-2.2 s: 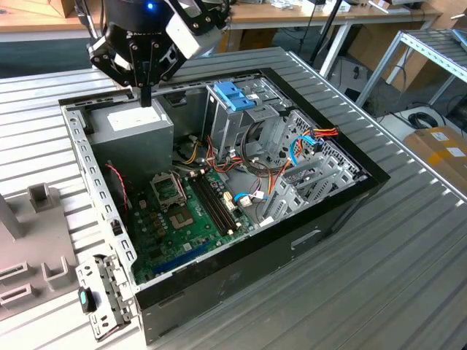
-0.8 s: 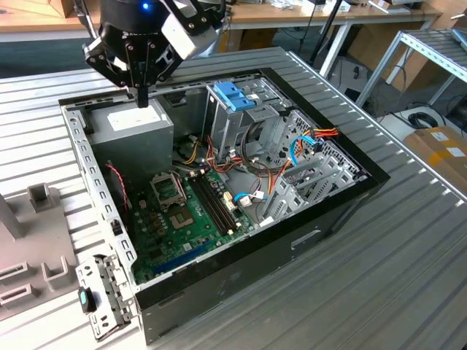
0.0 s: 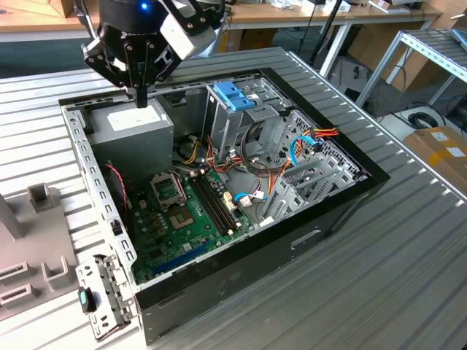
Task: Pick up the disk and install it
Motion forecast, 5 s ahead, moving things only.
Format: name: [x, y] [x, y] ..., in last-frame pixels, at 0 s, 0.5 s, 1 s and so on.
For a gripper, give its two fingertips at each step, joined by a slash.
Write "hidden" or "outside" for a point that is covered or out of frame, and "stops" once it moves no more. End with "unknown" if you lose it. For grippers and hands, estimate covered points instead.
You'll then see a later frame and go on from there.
gripper: [145, 109]/[144, 109] [144, 109]/[144, 109] [143, 109]/[143, 109] [142, 109]/[142, 109] [141, 110]/[141, 110] [140, 110]/[139, 110] [139, 110]/[138, 110] [138, 110]/[137, 110] [136, 111]/[136, 111] stops

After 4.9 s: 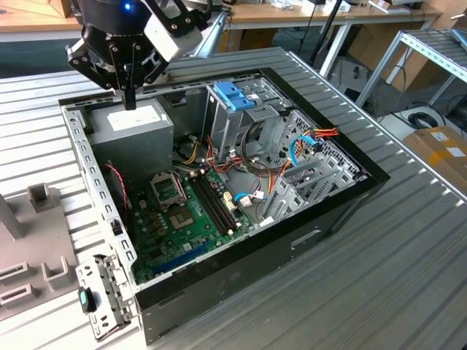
gripper: [134, 111]/[133, 111] [133, 111]/[132, 111] [131, 112]/[131, 112] [130, 112]/[129, 112] [129, 112]/[128, 112] [127, 113]/[126, 113] [125, 113]/[125, 113] [124, 113]/[123, 113] [122, 114]/[122, 114] stops

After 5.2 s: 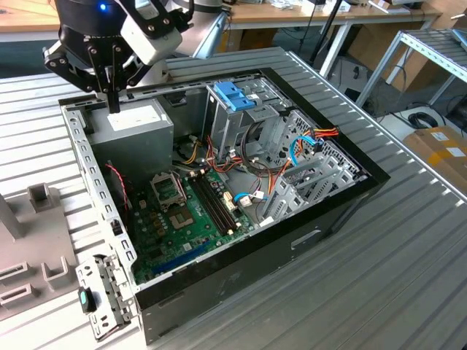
gripper: [118, 115]/[118, 115] [117, 115]/[116, 115] [116, 115]/[115, 115] [114, 115]/[114, 115] [113, 116]/[113, 116] [113, 116]/[112, 116] [112, 116]/[111, 116] [111, 116]/[110, 116] stops

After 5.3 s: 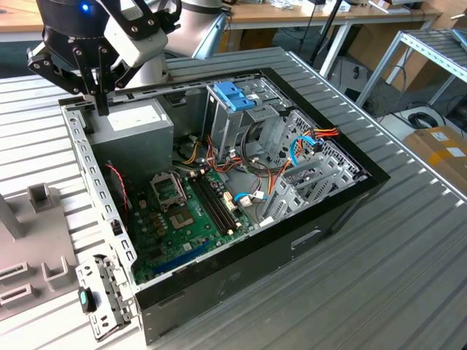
gripper: [107, 117]/[106, 117] [106, 117]/[105, 117] [105, 117]/[104, 118] [104, 118]/[103, 118] [103, 118]/[102, 118] [102, 118]/[101, 118] [101, 118]/[100, 118] [99, 119]/[99, 119] [98, 119]/[98, 119] [97, 119]/[96, 119] [95, 120]/[94, 120]

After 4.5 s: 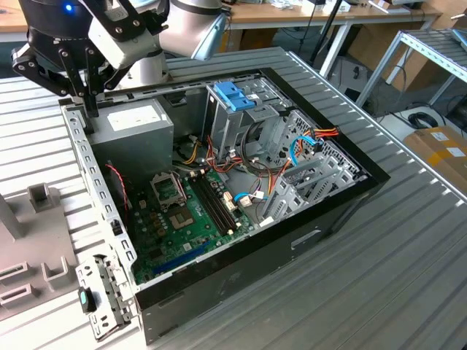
gripper: [97, 119]/[96, 119] [95, 120]/[94, 120] [91, 120]/[91, 120] [89, 121]/[89, 121] [86, 121]/[86, 121] [84, 122]/[84, 122] [83, 122]/[83, 122] [81, 122]/[81, 123] [80, 123]/[79, 123] [78, 123]/[78, 123] [62, 127]/[61, 127]

